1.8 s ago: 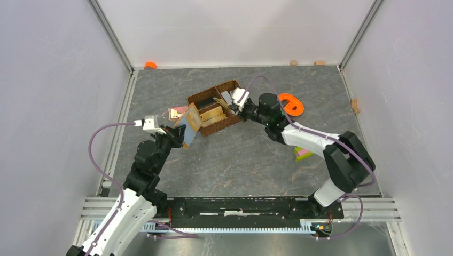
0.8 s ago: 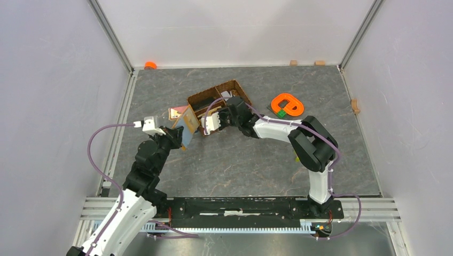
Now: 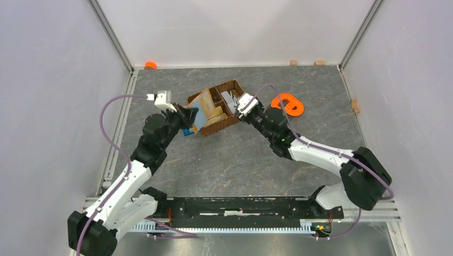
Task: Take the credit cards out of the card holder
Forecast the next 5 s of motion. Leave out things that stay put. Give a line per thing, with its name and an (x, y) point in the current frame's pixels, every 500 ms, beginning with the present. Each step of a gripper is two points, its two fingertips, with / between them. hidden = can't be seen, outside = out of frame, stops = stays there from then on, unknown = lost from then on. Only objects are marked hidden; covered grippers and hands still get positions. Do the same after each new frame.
orange card holder: (202, 110) (214, 101) (220, 110) (224, 117) (229, 122) (229, 121) (233, 118) (240, 113) (235, 114) (233, 115) (232, 117)
gold credit card: (207, 104) (221, 97) (229, 106) (234, 113) (239, 120) (239, 120) (242, 119) (249, 114) (245, 115) (242, 117) (241, 118)
robot's left gripper: (196, 108)/(196, 108) (209, 105)/(209, 105) (213, 108)/(213, 108) (217, 115)/(217, 115) (223, 119)/(223, 119) (225, 120)/(225, 120) (204, 110)/(215, 112) (201, 110)/(208, 111) (231, 116)/(232, 117) (233, 114)/(234, 116) (235, 117)/(235, 117)
robot's right gripper: (236, 105)/(244, 96) (244, 115)/(261, 102) (240, 115)/(256, 103) (243, 120)/(256, 107) (244, 126)/(252, 111) (244, 125)/(244, 124) (245, 123)/(245, 123) (252, 118)/(252, 118) (248, 118)/(248, 118) (245, 121)/(245, 121) (242, 124)/(242, 124)

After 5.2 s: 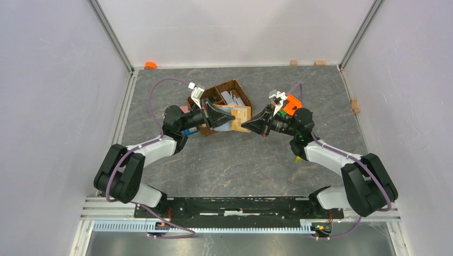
orange card holder: (231, 118) (234, 120) (235, 120) (236, 120) (236, 120) (236, 120) (241, 116) (254, 110) (262, 107) stops
gold credit card: (240, 119) (240, 121) (238, 122) (236, 121) (235, 121) (235, 122) (229, 119) (221, 114) (214, 111) hidden hidden
robot's left gripper: (235, 117)/(235, 117) (235, 118)/(235, 118) (233, 120)/(233, 120) (230, 118)/(230, 118) (230, 117)/(231, 118) (232, 118)/(232, 118) (226, 115)/(226, 115) (219, 110)/(219, 110) (212, 107)/(212, 107) stops
robot's right gripper: (242, 124)/(242, 124) (242, 125)/(243, 122) (244, 123)/(244, 123) (246, 122)/(246, 122) (246, 122)/(246, 122) (245, 123)/(245, 123) (251, 118)/(251, 118) (261, 114)/(261, 114) (271, 110)/(271, 110) stops

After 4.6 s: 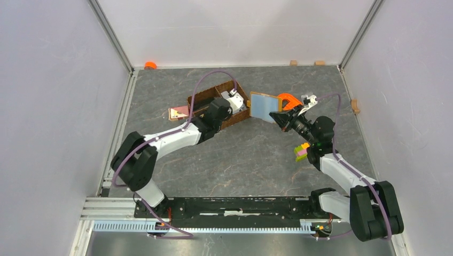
orange card holder: (265, 107) (265, 107) (262, 109) (257, 112) (255, 113) (254, 114) (247, 117) (241, 119) (239, 120) (244, 125) (249, 130)
robot's left gripper: (213, 108)/(213, 108) (213, 108)/(215, 110) (203, 101)/(216, 111) (205, 108)/(224, 114) (220, 113)/(232, 119) (229, 111)/(235, 119) (235, 115)/(235, 119) (238, 117)/(238, 117) (238, 118)/(238, 118) (244, 117)/(244, 117) (247, 128)/(247, 128)
robot's right gripper: (272, 112)/(272, 112) (272, 112)/(272, 112) (269, 113)/(269, 113) (264, 116)/(264, 116) (263, 116)/(263, 116) (262, 117)/(262, 117) (255, 122)/(255, 122) (245, 121)/(245, 121) (242, 123)/(242, 123) (251, 121)/(252, 120) (255, 130)/(256, 129)

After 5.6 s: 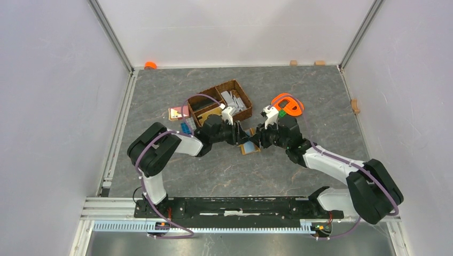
robot's left gripper: (246, 137)/(251, 138) (232, 137)/(243, 140) (225, 136)/(233, 138) (224, 136)/(231, 138) (224, 135)/(231, 137) (222, 134)/(230, 136) (224, 134)/(232, 136) (236, 137)/(237, 137) (237, 138)/(237, 138) (234, 137)/(234, 137) (211, 123)/(227, 125)
robot's right gripper: (250, 138)/(254, 135) (246, 140)/(251, 137) (241, 146)/(246, 143) (240, 145)/(240, 145) (241, 147)/(241, 147) (247, 136)/(247, 136) (248, 143)/(248, 143) (246, 143)/(246, 143) (251, 141)/(251, 141) (254, 143)/(254, 143) (266, 128)/(274, 125)

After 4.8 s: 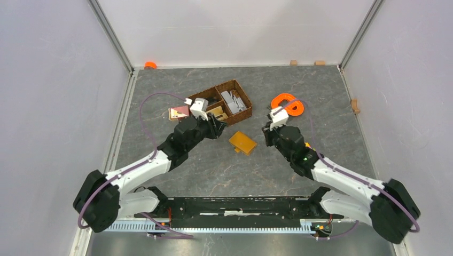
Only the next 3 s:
robot's left gripper: (221, 122)/(226, 123) (203, 125)/(221, 127) (177, 123)/(197, 125) (164, 123)/(183, 122) (164, 124)/(180, 123) (159, 121)/(176, 120) (158, 124)/(176, 122)
robot's right gripper: (263, 127)/(263, 127) (272, 129)/(288, 125) (293, 132)/(311, 130) (302, 126)/(323, 126) (309, 123)/(331, 126) stops

